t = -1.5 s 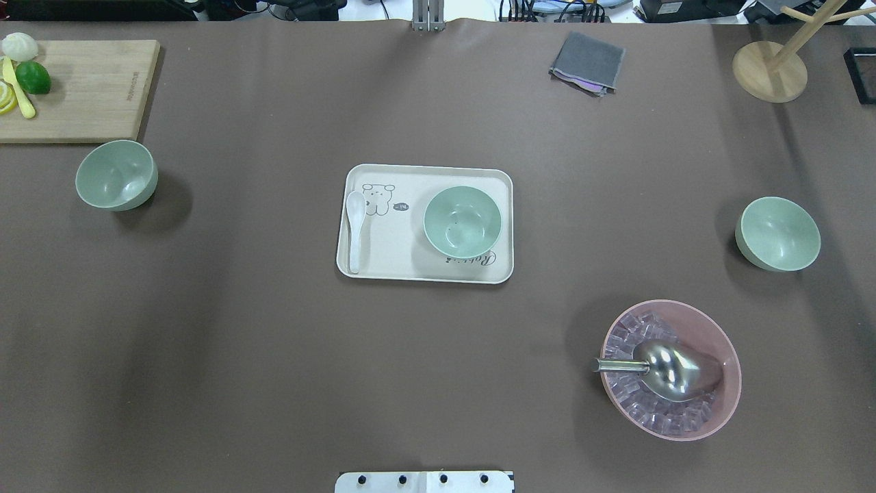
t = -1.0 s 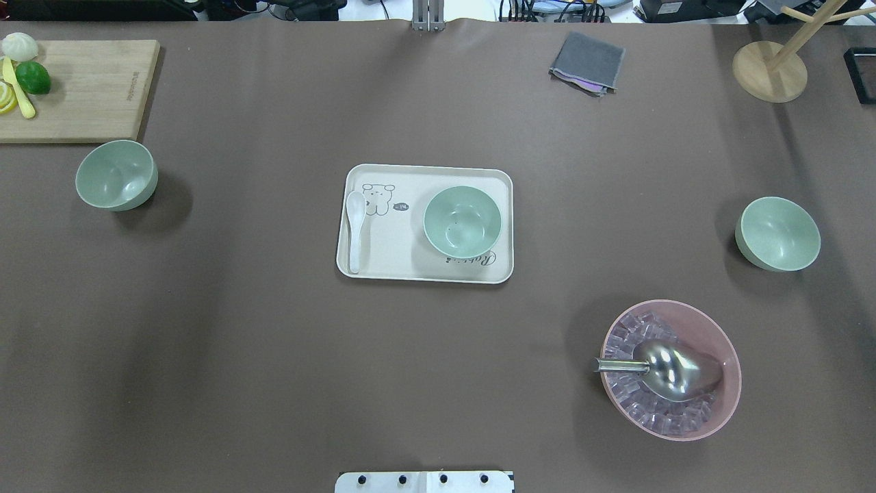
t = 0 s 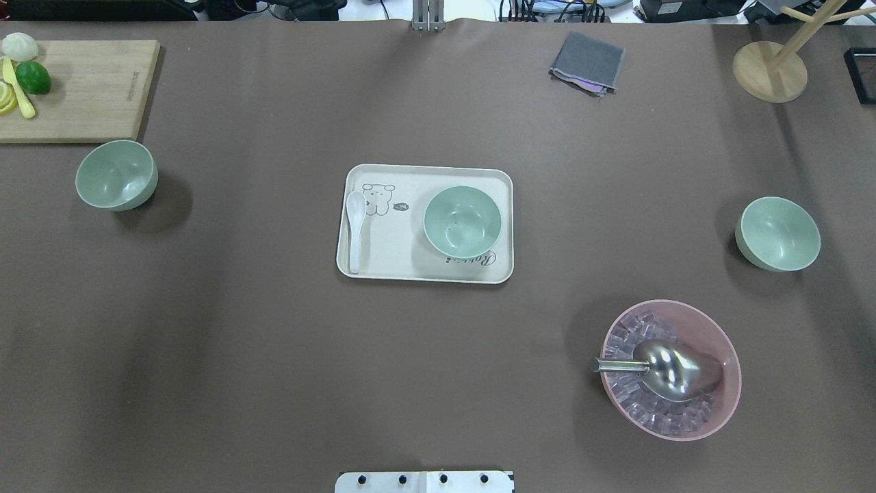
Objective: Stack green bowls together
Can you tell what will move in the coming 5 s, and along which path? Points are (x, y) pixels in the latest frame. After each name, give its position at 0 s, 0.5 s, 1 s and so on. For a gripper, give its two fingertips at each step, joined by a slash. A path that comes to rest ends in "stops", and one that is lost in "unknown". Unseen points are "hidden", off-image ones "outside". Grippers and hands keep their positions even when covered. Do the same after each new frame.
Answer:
robot's left gripper: outside outside outside outside outside outside (2, 127)/(45, 135) (39, 152)/(80, 156) (55, 163)/(95, 169) (68, 169)/(93, 173) (71, 173)/(92, 177)
robot's right gripper: outside outside outside outside outside outside outside (855, 153)/outside (846, 146)/outside (843, 137)/outside (839, 135)/outside

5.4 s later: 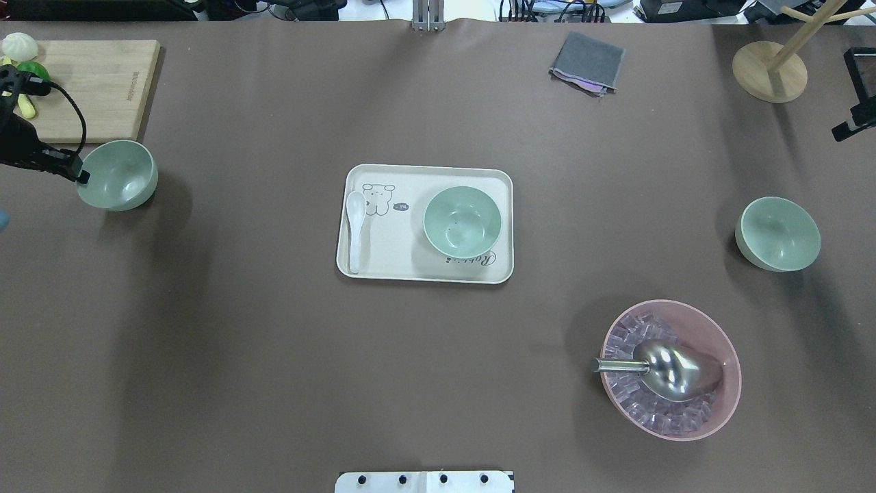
green bowl: (118, 175) (110, 171) (116, 136) (141, 97) (176, 86) (232, 99) (300, 118) (335, 129) (367, 140) (399, 152) (429, 167)
green bowl: (777, 234) (777, 234) (777, 234) (777, 234) (777, 234) (777, 234) (777, 234) (774, 230) (770, 226) (766, 219) (764, 202)
robot's left gripper: (75, 176)/(91, 179) (81, 179)/(83, 179) (77, 142)/(79, 142) (102, 101)/(104, 100) (131, 92)/(133, 91) (200, 110)/(202, 109) (265, 128)/(267, 127) (272, 129)/(274, 129) (324, 138)/(326, 138) (358, 162)/(360, 161) (394, 176)/(396, 175)
robot's right gripper: (836, 136)/outside (832, 137)/(875, 137) (822, 155)/(869, 151) (821, 218)/(865, 207) (810, 231)/(853, 222) (796, 227)/(837, 221) (800, 229)/(828, 225) (805, 231)/(807, 231) (797, 232)/(799, 232) (799, 215)/(801, 215) (796, 200)/(798, 200)

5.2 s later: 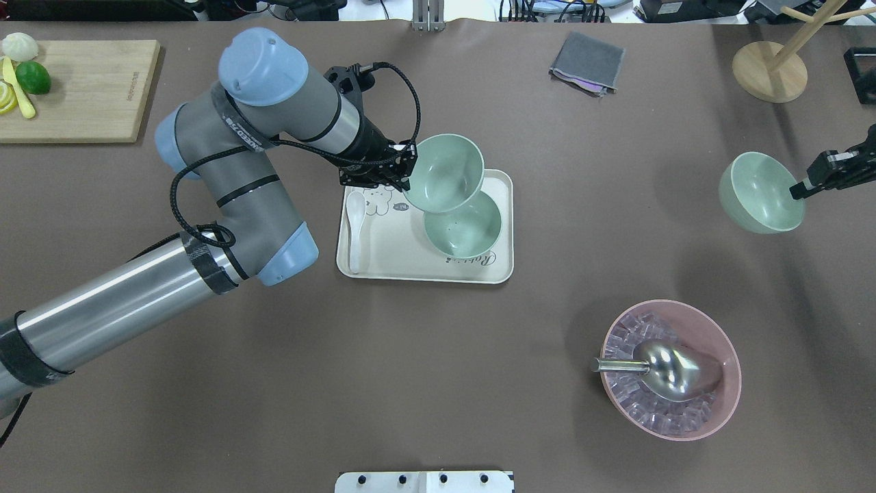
green bowl: (443, 174) (453, 189) (466, 207) (463, 214) stops
green bowl: (762, 193) (755, 184) (754, 179) (753, 178) (737, 153) (664, 144) (557, 155) (493, 182) (483, 194) (477, 205) (475, 209)
robot's left gripper: (405, 187)/(407, 186) (422, 209)/(424, 209) (427, 216)/(429, 216) (423, 213)/(426, 212) (402, 205)/(439, 191) (350, 163)/(395, 141) (251, 140)/(296, 118) (204, 142)/(248, 126) stops
robot's right gripper: (790, 191)/(792, 192) (786, 185)/(787, 185) (786, 183)/(787, 184) (785, 182)/(787, 182) (777, 170)/(779, 170) (710, 130)/(712, 130) (592, 150)/(594, 150) (530, 191)/(532, 191) (519, 202)/(521, 202) (513, 211)/(515, 211) (509, 215)/(511, 215)

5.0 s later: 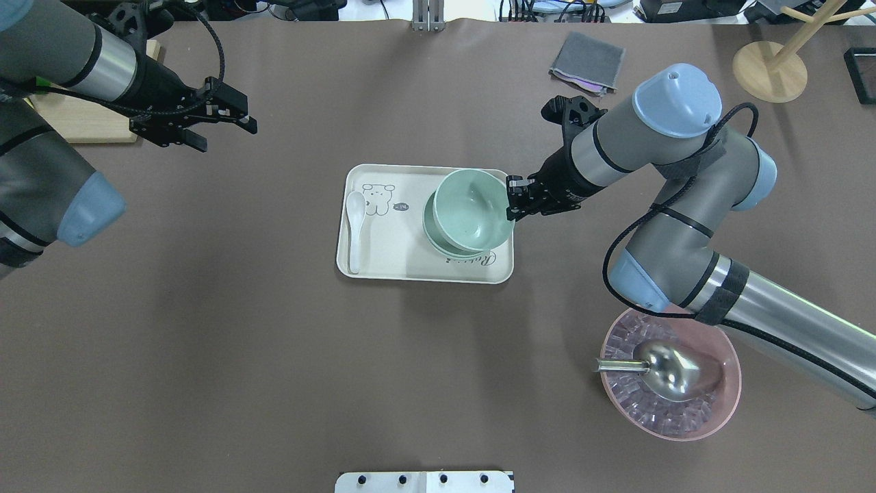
robot's left gripper: (209, 145)/(254, 128) (209, 144)/(255, 128) (210, 144)/(255, 128) (210, 144)/(255, 128) (202, 133)/(248, 116) (116, 85)/(164, 71) outside/(1, 69) outside outside outside outside
robot's right gripper: (510, 215)/(512, 215) (505, 210)/(507, 211) (502, 209)/(511, 210) (491, 195)/(534, 204) (535, 158)/(584, 174) (638, 151)/(691, 158) (783, 166)/(839, 157) outside outside outside outside

